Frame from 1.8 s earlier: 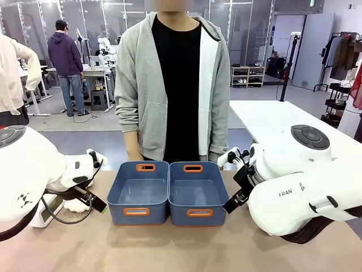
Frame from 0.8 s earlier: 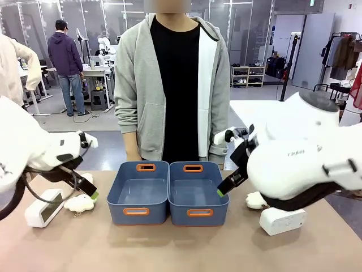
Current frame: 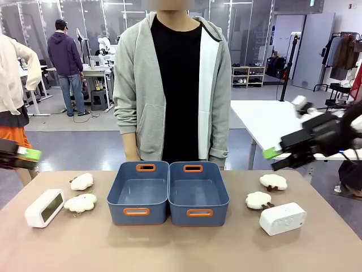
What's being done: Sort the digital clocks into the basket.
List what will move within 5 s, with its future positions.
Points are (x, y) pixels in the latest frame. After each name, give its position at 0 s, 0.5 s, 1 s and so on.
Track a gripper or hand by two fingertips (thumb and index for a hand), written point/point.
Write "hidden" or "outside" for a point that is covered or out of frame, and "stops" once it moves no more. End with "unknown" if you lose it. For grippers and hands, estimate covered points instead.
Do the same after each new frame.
white cloud plush: (80, 203) (80, 203) (80, 203) (80, 203) (87, 197) (111, 195) (139, 194) stops
hand on the left: (140, 167)/(135, 174) (136, 164)/(130, 172) (126, 160)/(123, 167) (106, 181)/(94, 194) (100, 193)/(87, 205) (123, 192)/(114, 204) (152, 189)/(149, 202) (155, 178)/(152, 189) (158, 166)/(155, 175) (141, 165)/(136, 172) (137, 169)/(132, 176)
hand on the right: (217, 177)/(219, 184) (217, 177)/(219, 184) (217, 177)/(219, 184) (217, 175)/(219, 182) (217, 171)/(219, 178) (220, 173)/(223, 179) (224, 176)/(227, 182) (221, 171)/(223, 177) (217, 167)/(219, 172) (215, 163)/(217, 169) (217, 163)/(219, 169)
robot's left gripper: (40, 159)/(37, 166) outside outside outside stops
robot's right gripper: (271, 169)/(263, 157) (332, 171)/(329, 150) (356, 170)/(352, 148) (352, 172)/(347, 150) (352, 171)/(347, 149) (352, 171)/(347, 149) (352, 171)/(347, 149) (329, 169)/(318, 162) (286, 177)/(281, 192) (280, 184)/(285, 203) (273, 196)/(291, 218)

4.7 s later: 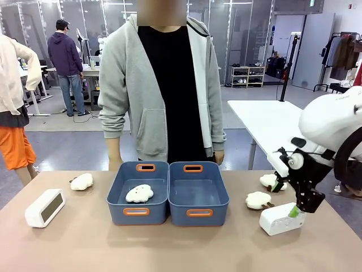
white digital clock with buttons: (283, 219) (283, 219) (283, 219) (282, 215) (295, 203) (331, 175) (320, 164) (314, 148) (319, 149) (311, 151) (270, 160)
white cloud plush: (273, 182) (273, 182) (273, 182) (273, 182) (273, 182) (273, 181) (266, 173) (228, 149) (154, 175) (141, 199) (141, 199)
hand on the left: (122, 171)/(117, 178) (147, 167)/(143, 175) (150, 165)/(145, 173) (168, 165)/(162, 173) (175, 164)/(169, 172) (174, 163)/(169, 171) (170, 162)/(165, 170) (161, 160)/(156, 169) (147, 159)/(143, 167) (140, 159)/(136, 167) (139, 162)/(136, 170)
hand on the right: (215, 162)/(217, 168) (218, 164)/(220, 170) (225, 167)/(226, 173) (234, 170)/(236, 177) (242, 169)/(244, 175) (247, 163)/(252, 168) (255, 169)/(267, 178) (218, 143)/(229, 153) (151, 159)/(148, 177) (130, 169)/(127, 182) outside
robot's right gripper: (275, 193)/(289, 214) (273, 194)/(290, 216) (278, 211)/(288, 224) (280, 215)/(286, 224) (296, 203)/(304, 214) (333, 178)/(338, 189) (314, 165)/(318, 175) (303, 153)/(308, 160) (309, 154)/(315, 161) stops

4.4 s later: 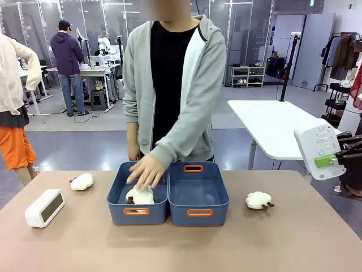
white digital clock with buttons: (320, 150) (278, 159) (236, 168) (195, 177) (197, 190) (197, 196) stops
white cloud plush: (82, 182) (82, 182) (82, 182) (82, 182) (82, 182) (82, 182) (82, 182) (83, 182) (84, 183) (85, 182) (90, 176)
hand on the left: (140, 159)/(136, 167) (140, 162)/(136, 169) (139, 165)/(135, 172) (139, 168)/(135, 175) (148, 164)/(143, 172) (158, 161)/(152, 170) (131, 162)/(126, 167) (100, 170)/(89, 173) (96, 181)/(78, 188) (94, 178)/(82, 189) (101, 174)/(85, 183)
robot's right gripper: (309, 155)/(315, 162) (309, 155)/(315, 162) (241, 151)/(241, 159) (197, 179)/(194, 188) (201, 191)/(197, 202) (204, 182)/(198, 196) (205, 181)/(199, 196) (205, 181)/(199, 196) (216, 149)/(211, 157) (287, 159)/(292, 150) outside

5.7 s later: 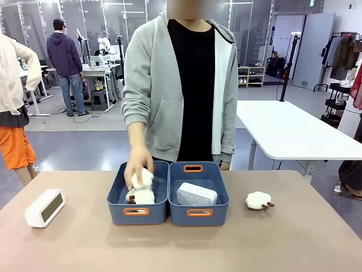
white digital clock with dark display: (45, 208) (45, 208) (45, 208) (45, 208) (45, 208) (45, 208) (43, 208) (38, 201) (24, 175) (13, 172) (54, 160)
white cloud plush: (142, 179) (154, 186) (159, 188) stops
white cloud plush: (259, 201) (259, 201) (259, 201) (259, 201) (259, 201) (259, 201) (255, 200) (191, 173) (141, 188) stops
hand on the left: (152, 172)/(140, 184) (161, 167)/(149, 172) (161, 163)/(155, 169) (129, 172)/(124, 180) (147, 167)/(142, 175) (153, 162)/(147, 170) (155, 158)/(149, 163) (151, 158)/(146, 162) (147, 159)/(142, 163) (142, 162)/(138, 169) (139, 165)/(135, 172)
hand on the right: (221, 172)/(223, 179) (226, 169)/(228, 175) (221, 166)/(221, 171) (217, 158)/(217, 164) (218, 162)/(218, 168) (244, 165)/(251, 169) (247, 193)/(257, 205) (188, 163)/(190, 176) (146, 171)/(141, 180) (169, 141)/(164, 149) outside
robot's left gripper: outside outside (10, 186)/outside (12, 187)/outside (45, 195)/(17, 194) (49, 213)/(21, 213) (40, 219)/(35, 219) (45, 215)/(31, 216) (27, 187)/(20, 187) outside outside

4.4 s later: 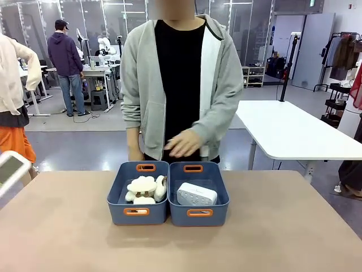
white digital clock with dark display: (5, 175) (46, 163) (87, 151) (132, 143) (184, 154) (193, 165) (190, 172) (190, 179) (193, 183) stops
hand on the left: (143, 161)/(139, 168) (140, 165)/(136, 172) (137, 168)/(133, 175) (135, 171)/(130, 178) (139, 168)/(135, 176) (153, 164)/(147, 172) (155, 163)/(149, 171) (146, 165)/(141, 173) (142, 166)/(136, 174) stops
hand on the right: (169, 141)/(164, 149) outside outside outside outside (221, 173)/(225, 180) (222, 174)/(225, 181) (219, 175)/(221, 182) (216, 177)/(218, 183) stops
robot's left gripper: (2, 191)/outside outside (55, 156)/(54, 155) (126, 155)/(126, 148) (176, 164)/(174, 155) (184, 174)/(183, 165) (180, 178)/(178, 169) (180, 179)/(177, 166) stops

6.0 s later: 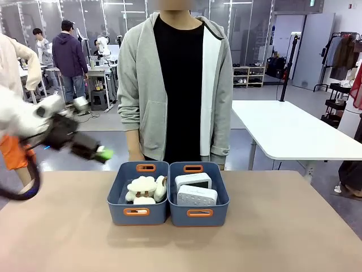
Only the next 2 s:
robot's left gripper: (114, 157)/(110, 161) (36, 165)/(37, 177) (27, 165)/(27, 178) stops

